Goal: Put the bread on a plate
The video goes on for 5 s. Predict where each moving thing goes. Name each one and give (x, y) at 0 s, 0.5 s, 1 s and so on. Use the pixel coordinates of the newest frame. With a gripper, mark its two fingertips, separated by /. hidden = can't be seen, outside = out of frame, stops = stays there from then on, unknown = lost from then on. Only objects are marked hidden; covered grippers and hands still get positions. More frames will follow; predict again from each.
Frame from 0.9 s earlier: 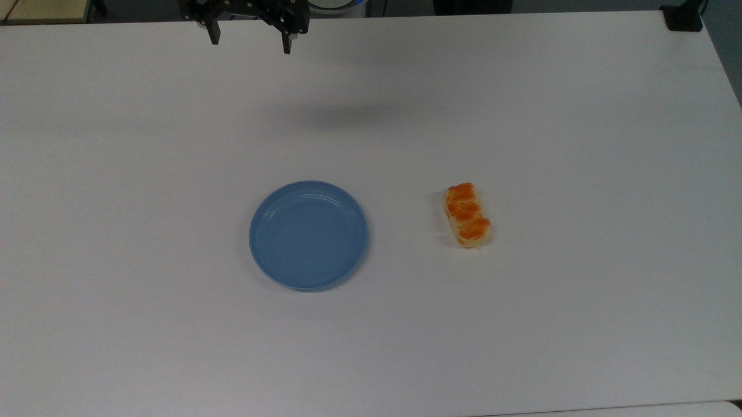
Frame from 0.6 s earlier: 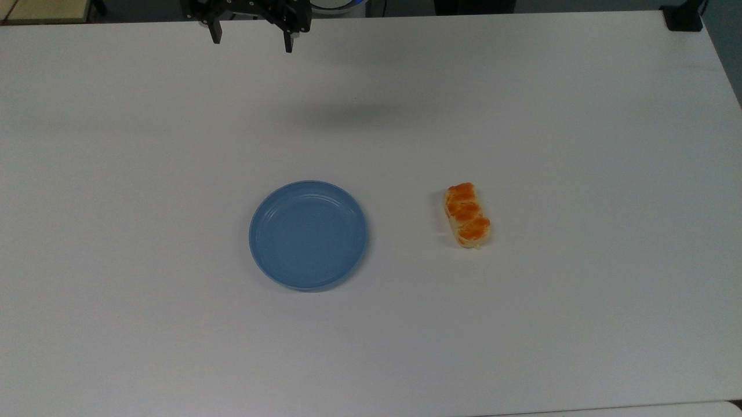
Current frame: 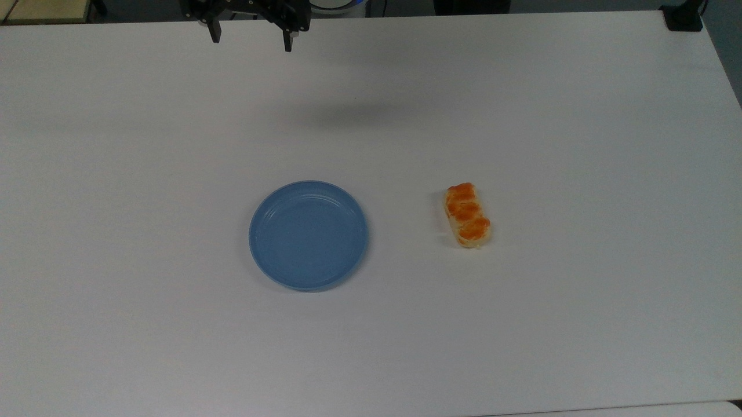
golden bread loaf: (467, 215) (467, 215) (467, 215) (467, 215) (467, 215) (467, 215) (467, 215) (467, 215) (471, 219) (403, 214) (312, 223)
black two-finger gripper: (216, 42)/(289, 51) (210, 42)/(282, 51) (207, 42)/(280, 51) (242, 62)/(314, 67) (315, 107)/(383, 102) (397, 161)/(459, 149) (434, 196)/(489, 184) (445, 223)/(496, 212) (456, 226)/(484, 217) (390, 221)/(418, 212) (296, 227)/(327, 223)

